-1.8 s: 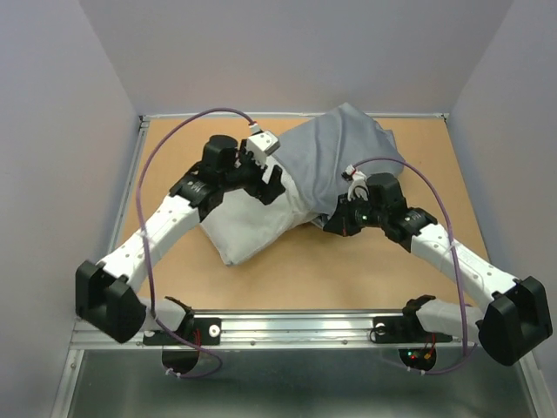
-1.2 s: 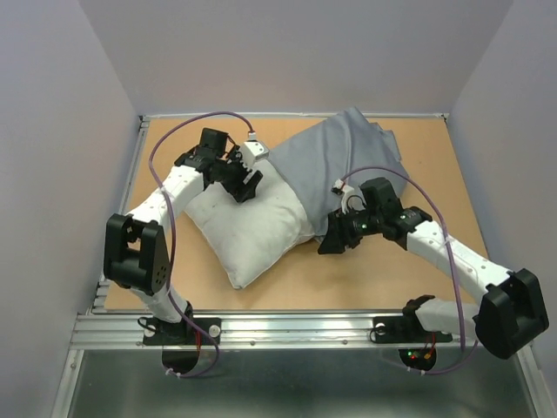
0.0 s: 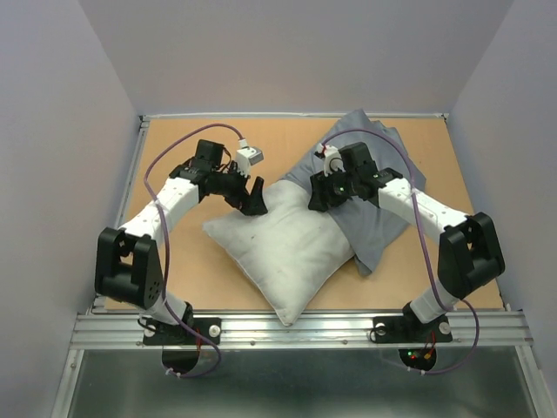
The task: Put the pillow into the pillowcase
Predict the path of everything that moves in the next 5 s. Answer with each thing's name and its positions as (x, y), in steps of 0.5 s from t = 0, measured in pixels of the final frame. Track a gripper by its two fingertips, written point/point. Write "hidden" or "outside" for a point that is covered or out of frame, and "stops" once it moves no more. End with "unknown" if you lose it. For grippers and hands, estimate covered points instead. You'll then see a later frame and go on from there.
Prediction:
white pillow: (306, 223) (309, 220) (318, 220) (324, 219) (324, 218) (323, 215) (320, 209) (320, 208) (319, 205) (318, 202) (314, 199)
grey pillowcase: (363, 185) (365, 186) (370, 194) (373, 197) (374, 195) (375, 194) (376, 191) (375, 188) (367, 179) (360, 170) (350, 164)
robot's left gripper: (252, 199)/(268, 211) (272, 208)/(272, 208) (283, 167)/(283, 167) (282, 201)/(282, 201) (284, 200)/(284, 200) (286, 192)/(286, 192) (289, 187)/(289, 187) (289, 185)/(289, 185) (299, 156)/(299, 156) (301, 169)/(301, 169) (260, 177)/(263, 180)
robot's right gripper: (310, 209)/(321, 202) (310, 208)/(324, 199) (333, 108)/(360, 99) (304, 163)/(324, 154) (304, 176)/(317, 168) (297, 151)/(297, 151) (306, 160)/(320, 152) (308, 152)/(308, 152) (278, 132)/(278, 132) (276, 133)/(276, 133) (260, 148)/(261, 148)

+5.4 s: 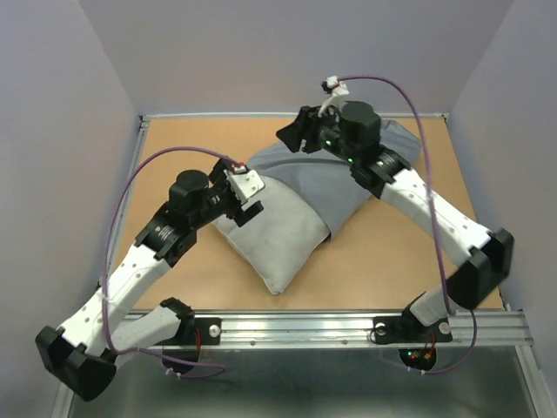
white pillow: (305, 199) (303, 195) (301, 181) (304, 177) (307, 173) (317, 169) (333, 165) (346, 165) (348, 183) (332, 186) (339, 177)
grey pillowcase: (338, 170) (334, 159) (333, 148) (336, 147) (338, 145) (349, 139) (367, 129) (385, 148) (380, 172) (379, 174) (389, 141)
robot's left gripper: (242, 174)/(261, 202) (277, 232)/(285, 262) (291, 225)/(304, 254) (295, 237)/(295, 237) (306, 228)/(306, 228) (305, 204)/(305, 204) (335, 172)/(335, 172) (318, 174)/(318, 174) (275, 184)/(293, 206) (260, 207)/(266, 238) (303, 177)/(304, 180)
robot's right gripper: (277, 130)/(292, 127) (335, 199)/(347, 198) (330, 176)/(341, 176) (343, 201)/(358, 201) (335, 219)/(352, 221) (336, 208)/(336, 208) (325, 187)/(325, 187) (341, 216)/(341, 216) (325, 237)/(325, 237) (320, 196)/(320, 196) (320, 131)/(320, 131)

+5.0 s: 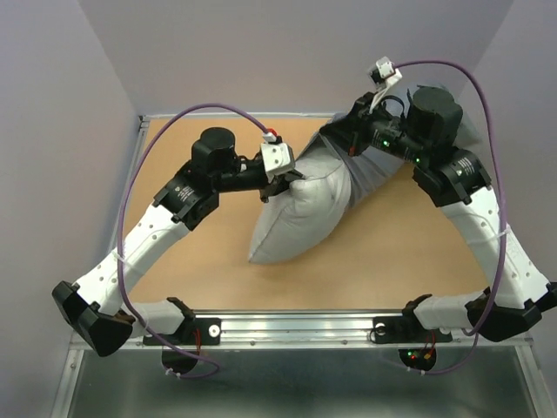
white pillow: (339, 177) (323, 177) (303, 184) (303, 185) (303, 185) (304, 168) (306, 157) (308, 169) (305, 177) (300, 176) (312, 165)
grey pillowcase: (390, 139) (358, 140) (335, 152) (332, 148) (332, 148) (327, 150) (324, 152) (332, 153) (331, 156) (327, 158) (336, 152)
robot's left gripper: (304, 177)/(305, 179) (225, 161)/(243, 169) (239, 185)/(260, 203) (229, 194)/(253, 205) (233, 200)/(256, 211) (266, 205)/(266, 205) (270, 121)/(270, 121) (250, 190)/(261, 185) (235, 189)/(257, 202) (267, 228)/(279, 253) (291, 211)/(291, 211)
robot's right gripper: (320, 126)/(320, 126) (279, 152)/(279, 152) (279, 140)/(289, 133) (269, 180)/(279, 169) (282, 167)/(282, 167) (266, 174)/(266, 174) (233, 131)/(233, 131) (251, 184)/(251, 184) (258, 172)/(266, 169) (308, 198)/(323, 198) (319, 226)/(340, 229)

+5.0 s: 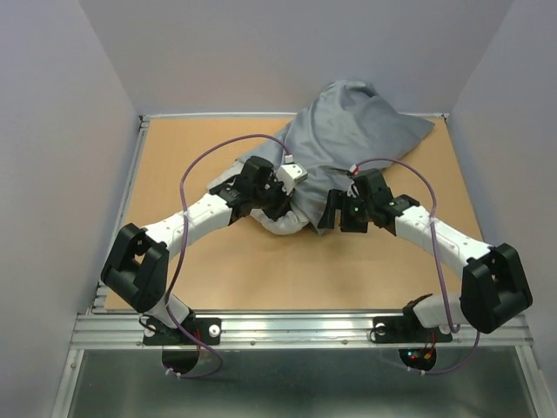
white pillow: (312, 165) (319, 162) (331, 153) (331, 160) (334, 182) (335, 191) (335, 191) (332, 183) (320, 158) (329, 175) (334, 173)
grey pillowcase: (336, 152) (343, 147) (363, 128) (355, 140) (346, 153) (344, 156) (346, 154) (342, 153) (327, 157) (342, 165) (346, 161)
robot's left gripper: (291, 211)/(291, 211) (295, 209)/(295, 209) (311, 171)/(311, 171) (286, 149)/(286, 149) (227, 176)/(246, 184) (259, 208)/(278, 231) (277, 212)/(295, 233) (283, 210)/(296, 219) (272, 125)/(272, 125) (243, 180)/(262, 207) (287, 227)/(287, 227)
robot's right gripper: (319, 226)/(340, 229) (325, 228)/(325, 228) (318, 155)/(318, 155) (285, 121)/(285, 121) (252, 155)/(258, 156) (293, 169)/(307, 158) (316, 212)/(325, 202) (317, 204)/(317, 204) (281, 141)/(281, 141) (295, 163)/(295, 163) (282, 171)/(282, 171)

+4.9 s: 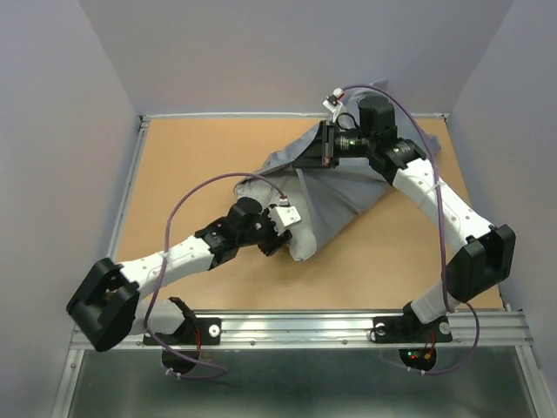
white pillow: (333, 179) (337, 153) (334, 164) (333, 171) (350, 159) (354, 157) (354, 157) (378, 154) (377, 156) (367, 157) (364, 157)
grey pillowcase: (346, 166) (346, 147) (344, 156) (343, 160) (356, 148) (358, 150) (359, 150) (381, 149) (382, 152) (373, 152) (371, 152)
robot's left gripper: (281, 226)/(288, 241) (302, 179)/(305, 181) (270, 205)/(283, 221) (274, 220)/(281, 238) (319, 208)/(321, 212) (323, 208)/(325, 211) (323, 207)/(325, 211) (347, 189)/(347, 190) (292, 194)/(302, 211) (240, 190)/(255, 201) (256, 192)/(269, 197)
robot's right gripper: (291, 164)/(291, 164) (266, 141)/(267, 141) (318, 187)/(332, 181) (321, 248)/(331, 239) (345, 206)/(355, 200) (347, 218)/(355, 209) (347, 215)/(347, 215) (353, 232)/(353, 232) (355, 218)/(355, 218) (354, 174)/(354, 174) (356, 171)/(356, 171)

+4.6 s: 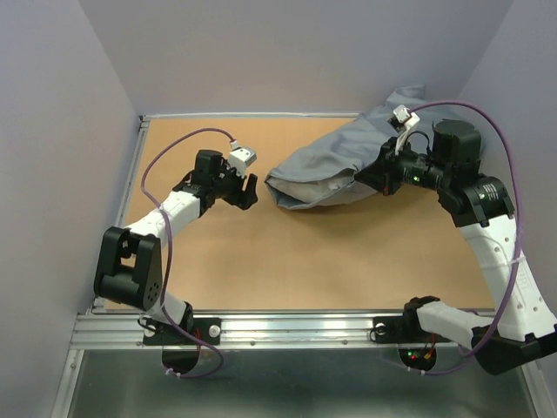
white pillow: (366, 157) (364, 157) (364, 153) (363, 152) (339, 128) (281, 127) (255, 164) (278, 127) (279, 119) (268, 178) (336, 117)
grey pillowcase: (372, 152) (370, 152) (369, 149) (368, 148) (345, 124) (287, 118) (262, 151) (283, 120) (283, 108) (274, 166) (336, 109)
robot's left gripper: (242, 189)/(258, 199) (258, 194)/(270, 199) (269, 188)/(277, 190) (274, 176)/(281, 179) (263, 132)/(263, 132) outside (193, 24)/(193, 24) (199, 78)/(199, 78) outside (219, 41)/(219, 41) outside
robot's right gripper: (354, 174)/(354, 174) (357, 170)/(357, 170) (364, 152)/(364, 152) (370, 145)/(370, 145) (388, 101)/(388, 101) (431, 55)/(431, 55) (402, 19)/(402, 19) (404, 56)/(404, 56) outside (394, 81)/(394, 81) outside

